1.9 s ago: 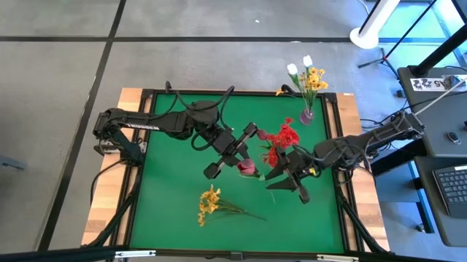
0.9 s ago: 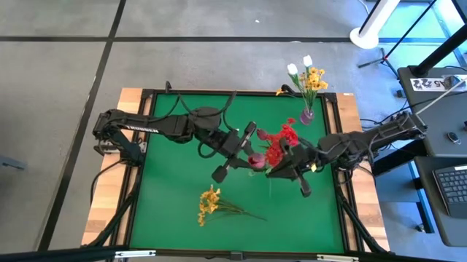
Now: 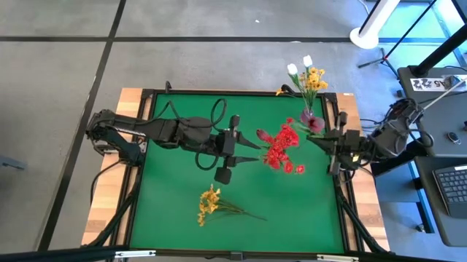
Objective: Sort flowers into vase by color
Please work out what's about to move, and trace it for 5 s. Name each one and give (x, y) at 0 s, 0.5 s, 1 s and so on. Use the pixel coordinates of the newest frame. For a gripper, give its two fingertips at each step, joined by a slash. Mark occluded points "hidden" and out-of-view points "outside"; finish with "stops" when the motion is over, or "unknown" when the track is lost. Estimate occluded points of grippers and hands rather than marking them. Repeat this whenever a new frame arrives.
dark pink tulip: (309, 127) (307, 130) (317, 155) (356, 152) (339, 142) (320, 142) (306, 141) (300, 141) (295, 146) stops
robot's left gripper: (259, 150)/(257, 160) (256, 148)/(255, 157) (255, 149)/(253, 158) (254, 154)/(253, 162) (254, 152)/(253, 161) (255, 147)/(254, 156) (255, 148)/(254, 156) (255, 148)/(254, 156) (255, 148)/(254, 156) (253, 143)/(253, 152) (237, 145)/(237, 153)
robot's right gripper: (307, 137)/(307, 137) (311, 137)/(311, 137) (310, 160)/(310, 160) (329, 157)/(329, 157) (318, 143)/(318, 143) (308, 148)/(308, 148) (298, 146)/(298, 146) (296, 146)/(296, 145) (296, 152)/(295, 145) (307, 141)/(307, 133) (332, 155)/(328, 146)

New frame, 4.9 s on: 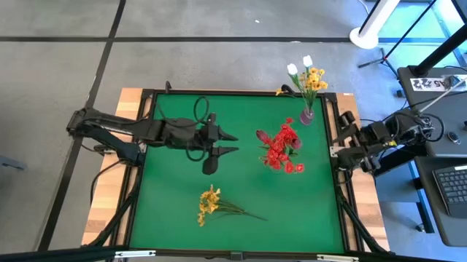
yellow flower bunch: (220, 207) (220, 207) (220, 207) (220, 207) (220, 207) (220, 207) (220, 207) (220, 209) (229, 225) (254, 232) (240, 146)
robot's left gripper: (239, 139)/(239, 147) (230, 160)/(230, 168) (229, 160)/(230, 168) (229, 159)/(230, 167) (229, 157)/(230, 165) (228, 164)/(229, 173) (227, 169)/(227, 178) (227, 169)/(227, 178) (221, 160)/(222, 168) (215, 154)/(217, 163) (223, 162)/(224, 171)
robot's right gripper: (332, 152)/(328, 143) (318, 161)/(313, 153) (319, 169)/(315, 159) (310, 214)/(306, 204) (278, 232)/(276, 223) (249, 228)/(249, 220) (245, 218)/(246, 209) (247, 214)/(247, 213) (252, 223)/(252, 222) (280, 243)/(279, 242) (250, 146)/(250, 145)

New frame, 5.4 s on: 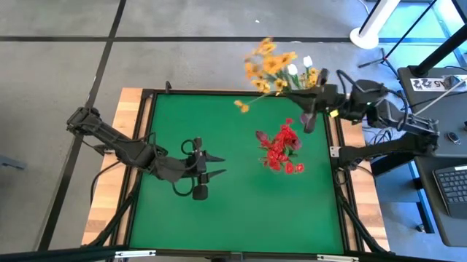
yellow flower bunch: (271, 74) (300, 67) (302, 75) (320, 76) (331, 74) (337, 72) (329, 74) (322, 74) (317, 72) (312, 71) (294, 73)
robot's left gripper: (225, 161)/(225, 170) (228, 152)/(229, 160) (231, 142)/(232, 150) (225, 125)/(226, 133) (228, 122)/(228, 129) (231, 118)/(231, 125) (233, 109)/(234, 116) (255, 89)/(256, 95) (280, 79)/(280, 90) (290, 82)/(290, 93) (288, 76)/(290, 86)
robot's right gripper: (285, 95)/(285, 94) (306, 86)/(306, 86) (309, 94)/(309, 94) (316, 98)/(317, 98) (319, 97)/(320, 97) (323, 95)/(323, 95) (319, 97)/(320, 97) (312, 98)/(313, 98) (315, 98)/(315, 98) (302, 96)/(302, 96) (289, 97)/(289, 97)

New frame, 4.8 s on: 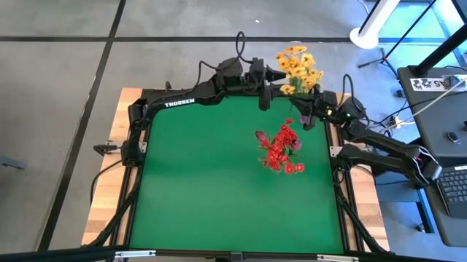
yellow flower bunch: (296, 73) (291, 72) (293, 74) (294, 81) (295, 87) (297, 88) (298, 89) (305, 90) (313, 91) (321, 92) (321, 93)
robot's left gripper: (288, 76)/(290, 86) (287, 73)/(290, 80) (291, 83)/(291, 83) (290, 90)/(290, 90) (290, 96)/(290, 96) (289, 96)/(289, 96) (287, 91)/(289, 98) (280, 88)/(283, 98) (279, 88)/(281, 98) (262, 86)/(264, 96) (247, 89)/(250, 98)
robot's right gripper: (292, 97)/(292, 96) (286, 101)/(286, 101) (287, 103)/(287, 100) (285, 103)/(286, 95) (283, 101)/(283, 97) (284, 101)/(284, 100) (286, 98)/(286, 98) (303, 94)/(303, 94) (320, 95)/(320, 95) (316, 97)/(316, 97) (316, 96)/(316, 96)

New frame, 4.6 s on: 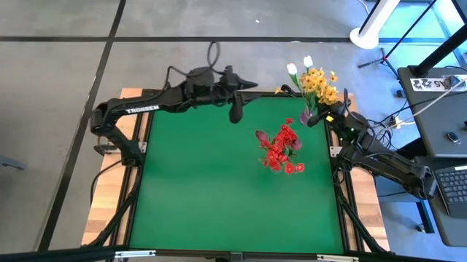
yellow flower bunch: (322, 92) (320, 93) (319, 94) (318, 94) (318, 95) (312, 99) stops
purple vase: (307, 116) (308, 116) (308, 116) (310, 118) (313, 121) stops
robot's left gripper: (259, 85)/(261, 95) (247, 89)/(249, 98) (247, 90)/(249, 98) (247, 90)/(249, 99) (246, 91)/(249, 99) (247, 91)/(249, 99) (246, 92)/(249, 100) (246, 93)/(249, 102) (247, 95)/(249, 104) (225, 91)/(227, 101) (210, 109)/(211, 114)
robot's right gripper: (316, 97)/(316, 97) (316, 96)/(317, 96) (315, 98)/(315, 98) (315, 101)/(316, 101) (316, 105)/(316, 104) (309, 109)/(314, 106) (307, 110)/(317, 104) (311, 106)/(323, 101) (317, 110)/(326, 103) (336, 112)/(339, 105) (326, 116)/(327, 114)

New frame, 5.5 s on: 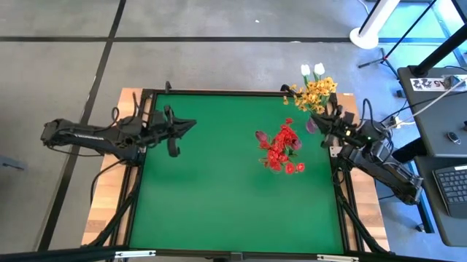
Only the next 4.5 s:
robot's left gripper: (197, 121)/(197, 121) (192, 129)/(192, 129) (192, 131)/(192, 131) (189, 134)/(189, 134) (188, 137)/(188, 137) (181, 134)/(181, 134) stops
robot's right gripper: (312, 115)/(312, 114) (303, 120)/(303, 120) (299, 123)/(299, 122) stops

